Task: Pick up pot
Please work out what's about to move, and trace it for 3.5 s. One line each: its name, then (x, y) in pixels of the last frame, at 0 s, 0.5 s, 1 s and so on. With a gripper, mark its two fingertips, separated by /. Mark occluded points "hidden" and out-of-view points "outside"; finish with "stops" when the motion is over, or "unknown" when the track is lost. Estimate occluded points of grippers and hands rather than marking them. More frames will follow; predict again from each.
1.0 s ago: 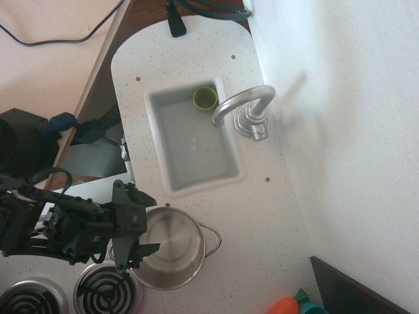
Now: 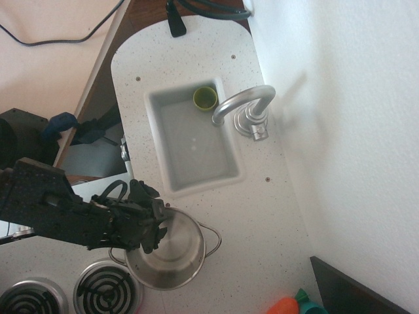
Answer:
steel pot: (165, 249) (165, 247) (164, 237) (171, 243) (172, 245) (166, 264) (164, 267) (163, 268)
black robot gripper: (160, 195)/(167, 228) (163, 200)/(168, 226) (172, 198)/(172, 203) (174, 203)/(174, 208) (175, 205)/(174, 210) (174, 219)/(172, 224) (173, 222)/(171, 227) (172, 222)/(170, 228)

